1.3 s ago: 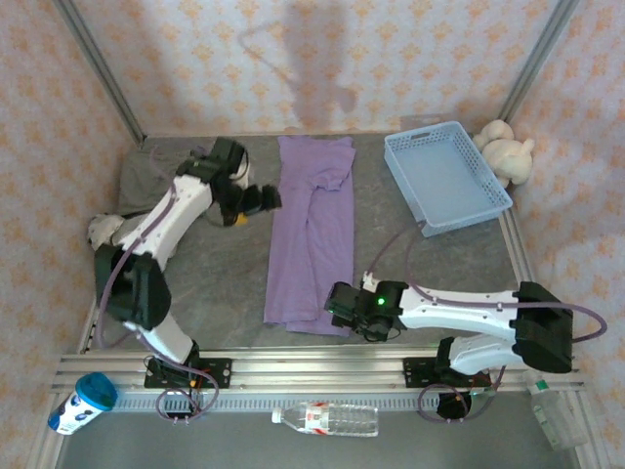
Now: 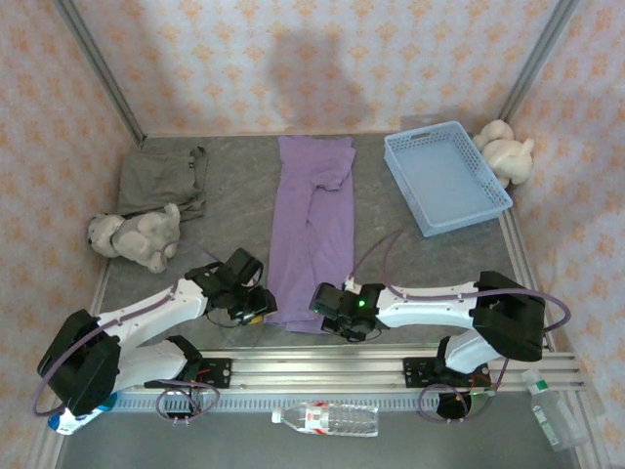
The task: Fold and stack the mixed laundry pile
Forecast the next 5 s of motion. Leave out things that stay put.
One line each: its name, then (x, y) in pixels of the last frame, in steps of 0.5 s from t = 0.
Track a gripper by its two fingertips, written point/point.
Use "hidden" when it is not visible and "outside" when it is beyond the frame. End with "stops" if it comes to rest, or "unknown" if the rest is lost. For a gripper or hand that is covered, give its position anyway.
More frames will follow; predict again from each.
purple T-shirt: (311, 236) (312, 224) (313, 211) (313, 200) (313, 200) (310, 214) (303, 239) (300, 247) stops
robot's left gripper: (263, 315)/(274, 310) (271, 316)/(271, 316) (280, 242)/(280, 242) (275, 199)/(293, 190) (281, 231)/(290, 228) (286, 247)/(292, 245) (268, 297)/(281, 294) (250, 297)/(269, 291) (238, 315)/(252, 309) (243, 318)/(256, 311) (259, 308)/(259, 308)
robot's right gripper: (336, 325)/(337, 325) (332, 316)/(332, 316) (342, 256)/(342, 256) (341, 190)/(358, 201) (334, 228)/(345, 233) (333, 241)/(342, 246) (322, 288)/(338, 293) (331, 304)/(349, 310) (335, 307)/(338, 308) (334, 306)/(334, 306) (332, 305)/(332, 305)

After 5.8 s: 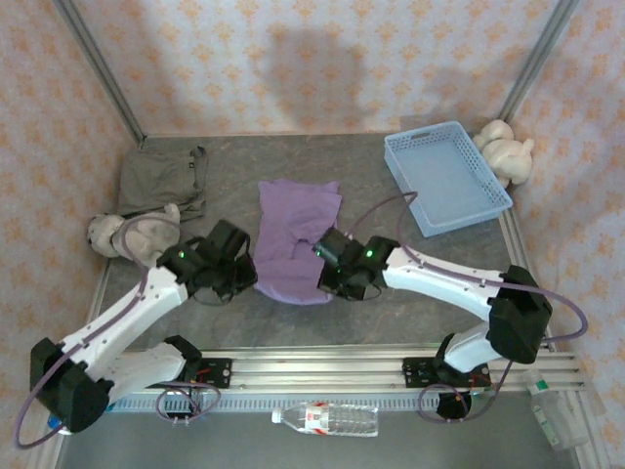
purple T-shirt: (297, 241) (297, 230) (298, 218) (299, 218) (305, 232) (309, 243) (311, 243) (315, 239) (329, 235) (324, 243) (319, 248)
robot's left gripper: (252, 282)/(252, 282) (263, 172)/(277, 162) (257, 197)/(273, 188) (265, 238)/(275, 233) (260, 247)/(270, 243) (256, 228)/(266, 226) (257, 243)/(262, 242) (260, 238)/(265, 236) (271, 240)/(282, 238) (268, 236)/(282, 234) (260, 251)/(268, 250)
robot's right gripper: (331, 288)/(331, 288) (325, 177)/(340, 190) (327, 182)/(345, 191) (314, 204)/(326, 208) (318, 256)/(336, 262) (334, 248)/(356, 251) (343, 252)/(353, 253) (350, 247)/(350, 247) (372, 232)/(372, 232) (366, 255)/(366, 255) (342, 237)/(352, 240)

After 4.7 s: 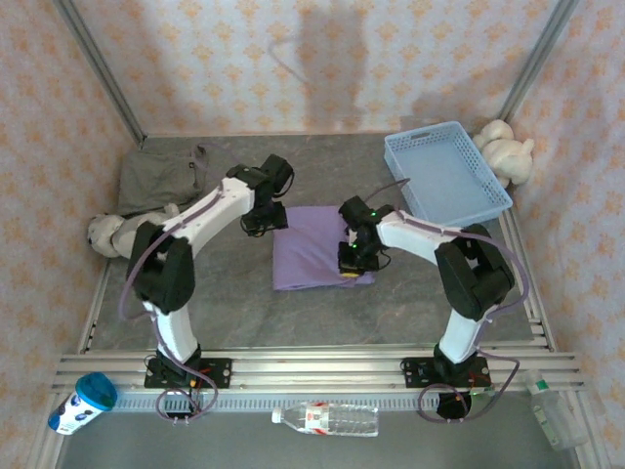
purple T-shirt: (319, 247) (318, 249) (318, 249) (330, 263) (326, 260) (328, 257) (328, 257) (330, 257) (335, 255) stops
robot's left gripper: (261, 231)/(278, 228) (267, 263)/(271, 262) (271, 275)/(274, 274) (275, 270)/(278, 269) (273, 282)/(276, 281) (278, 241)/(285, 238) (296, 238)/(301, 237) (300, 240)/(304, 239) (299, 240)/(303, 239) (295, 238)/(312, 236) (293, 265)/(302, 264)
robot's right gripper: (346, 273)/(348, 273) (342, 216)/(351, 219) (341, 223)/(341, 223) (375, 250)/(375, 250) (367, 244)/(367, 244) (353, 214)/(365, 219) (357, 282)/(370, 287) (352, 284)/(357, 286) (379, 261)/(379, 261) (376, 271)/(388, 275) (359, 221)/(369, 224)

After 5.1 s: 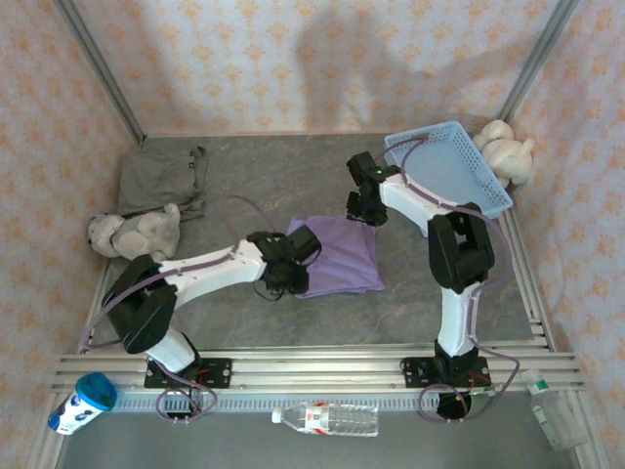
purple T-shirt: (335, 255) (338, 255) (341, 256) (341, 257) (339, 259) (337, 263) (332, 259) (335, 258) (319, 238) (279, 202) (234, 181)
robot's left gripper: (291, 288)/(299, 287) (293, 298)/(301, 297) (293, 297)/(296, 297) (273, 282)/(287, 281) (288, 283)/(299, 281) (280, 243)/(297, 239) (272, 247)/(294, 239) (300, 258)/(312, 254) (296, 235)/(296, 235) (251, 175)/(251, 175) (222, 154)/(222, 154)
robot's right gripper: (355, 218)/(364, 221) (358, 218)/(360, 219) (376, 204)/(376, 205) (378, 215)/(388, 218) (372, 231)/(374, 232) (366, 267)/(378, 273) (371, 236)/(399, 252) (372, 235)/(402, 249) (385, 229)/(413, 244) (382, 210)/(411, 228) (362, 189)/(390, 207)

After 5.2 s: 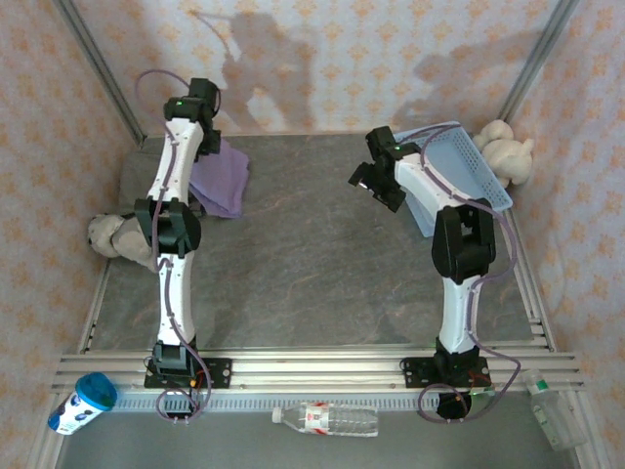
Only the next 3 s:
purple T-shirt: (215, 178) (193, 162) (168, 172) (156, 182) stops
robot's left gripper: (200, 151)/(200, 151) (190, 132)/(190, 132) (87, 153)/(124, 144) (134, 166)/(168, 153) (177, 234)/(210, 225) (182, 229)/(217, 223) (181, 223)/(215, 217)
robot's right gripper: (359, 187)/(386, 205) (354, 192)/(381, 209) (355, 188)/(382, 205) (374, 199)/(405, 210) (397, 217)/(430, 218) (416, 212)/(450, 217) (423, 219)/(455, 226)

